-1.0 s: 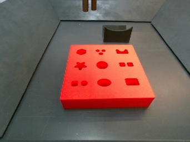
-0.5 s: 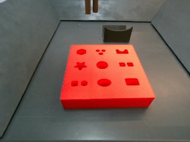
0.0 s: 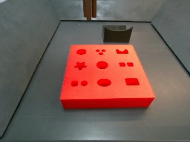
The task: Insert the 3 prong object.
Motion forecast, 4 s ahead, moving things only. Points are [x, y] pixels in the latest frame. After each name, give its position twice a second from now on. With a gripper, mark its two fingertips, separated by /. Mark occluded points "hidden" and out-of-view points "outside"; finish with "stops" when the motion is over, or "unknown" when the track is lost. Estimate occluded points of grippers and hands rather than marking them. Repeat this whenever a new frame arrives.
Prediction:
brown three-prong peg: [89, 2] [89, 4] [96, 12] [103, 20] [102, 26] [102, 33] [102, 39] [103, 45] [102, 50]
robot gripper: outside outside outside [97, 16]/[112, 12] [97, 23]/[111, 19] [97, 30]/[111, 27] [98, 37]/[110, 34] [98, 44]/[110, 41] [97, 50]/[109, 46]

